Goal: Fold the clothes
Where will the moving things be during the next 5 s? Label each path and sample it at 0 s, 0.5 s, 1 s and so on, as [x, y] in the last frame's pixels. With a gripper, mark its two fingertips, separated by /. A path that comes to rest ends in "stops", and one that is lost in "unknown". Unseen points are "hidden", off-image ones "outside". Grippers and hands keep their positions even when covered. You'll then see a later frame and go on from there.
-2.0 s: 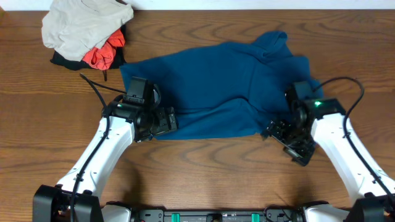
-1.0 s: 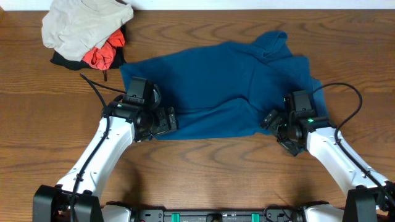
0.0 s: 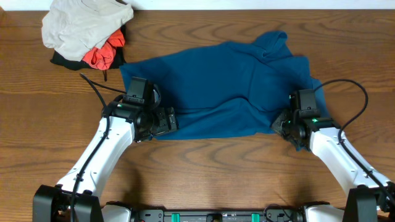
robot's left gripper: [157, 124]/[182, 117] [157, 123]/[182, 118] [157, 126]/[182, 121] [177, 126]/[198, 125] [171, 135]/[191, 131] [141, 137]/[161, 129] [136, 136]/[157, 128] [138, 123]/[160, 116] [156, 129]/[163, 126] [159, 131]/[164, 130] [160, 131]/[164, 130]
robot's right gripper: [280, 127]/[280, 127] [293, 91]/[296, 93] [294, 94]/[318, 103] [267, 112]/[273, 113] [287, 118]/[296, 121] [316, 121]/[326, 125] [331, 117]/[348, 125] [299, 101]/[311, 104] [282, 125]/[284, 126] [280, 120]/[282, 120] [285, 91]/[287, 92]

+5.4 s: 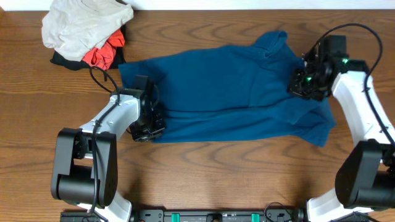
blue shirt: [227, 94] [227, 94] [227, 94] [227, 94] [227, 94] [227, 94] [227, 94] [225, 92] [221, 94] [215, 99] [215, 99]
robot's left gripper: [160, 131]/[164, 130] [160, 131]/[164, 130] [160, 131]/[164, 130] [160, 131]/[164, 130] [160, 131]/[164, 130] [160, 131]/[164, 130] [160, 131]/[164, 130] [158, 132]/[162, 131] [142, 135]/[147, 133] [131, 137]/[136, 134] [131, 137]/[136, 135]
robot's right gripper: [290, 91]/[290, 91] [300, 125]/[300, 125] [294, 122]/[297, 124] [286, 95]/[289, 97] [291, 93]/[293, 93] [291, 119]/[291, 119] [288, 112]/[289, 112] [288, 90]/[288, 90] [293, 64]/[295, 64] [289, 100]/[289, 100] [272, 118]/[272, 118]

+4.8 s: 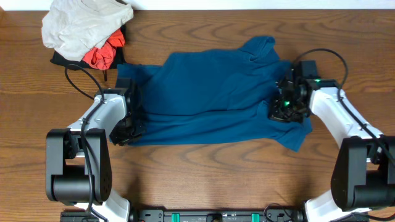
blue shirt: [215, 99] [215, 99] [215, 98] [216, 98] [217, 97] [218, 97] [220, 98] [234, 98] [235, 99] [232, 101] [230, 102]
robot's left gripper: [131, 136]/[136, 134] [140, 135]/[145, 133] [166, 119]/[171, 118] [148, 127]/[153, 125] [142, 128]/[146, 126] [136, 127]/[141, 125] [134, 125]/[138, 123] [151, 118]/[156, 118] [148, 123]/[154, 123] [136, 126]/[141, 126] [132, 116]/[148, 113]
robot's right gripper: [271, 117]/[271, 117] [273, 115]/[274, 115] [272, 119]/[273, 120] [277, 116]/[278, 116] [288, 116]/[288, 116] [307, 121]/[307, 121] [319, 128]/[319, 128] [328, 135]/[328, 135] [338, 135]/[338, 135] [343, 116]/[347, 118] [288, 111]/[288, 111]

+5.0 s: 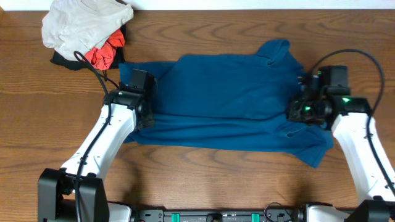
robot's left gripper: [132, 116]/[148, 113] [146, 123]/[149, 122] [149, 127]/[149, 127] [149, 126]/[149, 126] [149, 126]/[149, 126] [140, 126]/[141, 126] [136, 124]/[140, 123] [131, 80]/[143, 76] [117, 63]/[141, 56] [122, 53]/[145, 49] [113, 55]/[135, 52]
robot's right gripper: [288, 111]/[288, 111] [270, 123]/[270, 123] [259, 128]/[259, 128] [256, 130]/[256, 130] [257, 118]/[257, 118] [277, 119]/[277, 119] [289, 125]/[289, 125] [282, 46]/[309, 52] [278, 23]/[304, 29] [267, 42]/[290, 48] [267, 48]/[290, 53]

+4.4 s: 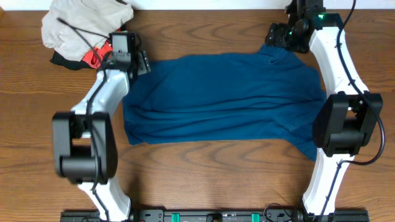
robot's left gripper: [120, 56]/[144, 52] [114, 55]/[137, 52] [115, 60]/[138, 58] [124, 61]/[137, 59] [129, 61]/[135, 59] [129, 61]/[135, 59] [129, 61]/[135, 59] [129, 61]/[135, 59] [129, 61]/[135, 59] [132, 61]/[133, 60] [133, 64]/[134, 64]
robot's right gripper: [268, 40]/[291, 45] [267, 47]/[290, 53] [266, 48]/[288, 54] [268, 51]/[286, 55] [268, 50]/[288, 55] [261, 58]/[276, 63] [264, 56]/[273, 59] [264, 55]/[273, 58] [262, 57]/[269, 58] [259, 60]/[259, 60] [267, 60]/[267, 60]

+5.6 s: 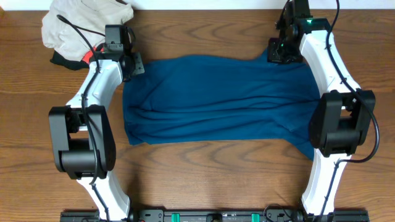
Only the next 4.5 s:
blue shirt: [229, 99] [231, 104] [234, 109] [234, 110] [235, 112] [239, 113] stops
robot's left gripper: [135, 59]/[136, 59] [136, 72]/[136, 71] [136, 83]/[136, 83] [130, 72]/[131, 72] [130, 86]/[131, 86] [130, 98]/[131, 98] [120, 116]/[139, 112] [117, 111]/[147, 103] [135, 114]/[162, 106] [136, 114]/[163, 106]
robot's right gripper: [276, 59]/[276, 59] [293, 63]/[293, 63] [300, 74]/[300, 74] [304, 76]/[304, 76] [305, 86]/[305, 86] [304, 95]/[304, 95] [301, 95]/[308, 96] [294, 92]/[307, 95] [282, 94]/[296, 97] [276, 99]/[286, 101]

